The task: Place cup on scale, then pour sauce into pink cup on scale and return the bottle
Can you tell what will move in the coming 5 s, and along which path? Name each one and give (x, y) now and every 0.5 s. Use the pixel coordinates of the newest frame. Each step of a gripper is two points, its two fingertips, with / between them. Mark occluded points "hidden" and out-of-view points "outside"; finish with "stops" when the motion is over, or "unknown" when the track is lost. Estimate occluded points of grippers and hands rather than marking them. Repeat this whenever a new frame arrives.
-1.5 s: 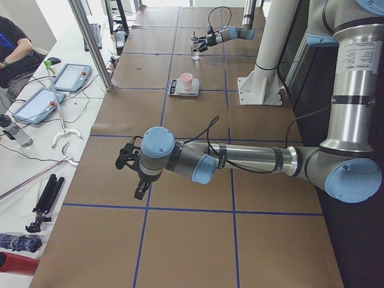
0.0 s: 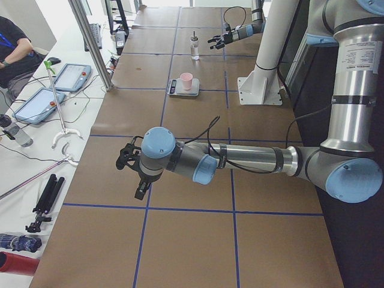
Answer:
left gripper: (138, 199)/(141, 194) (139, 199)/(141, 194) (140, 200)/(142, 195) (140, 200)/(142, 195) (140, 200)/(143, 195) (142, 202)/(144, 197) (145, 205)/(147, 200) (147, 208)/(149, 202) (151, 212)/(153, 206) (155, 216)/(157, 210) (159, 221)/(161, 214)
right gripper: (210, 48)/(208, 41) (197, 39)/(195, 33) (190, 36)/(188, 29) (185, 29)/(183, 23) (182, 19)/(180, 13) (180, 11)/(179, 5) outside outside outside outside outside

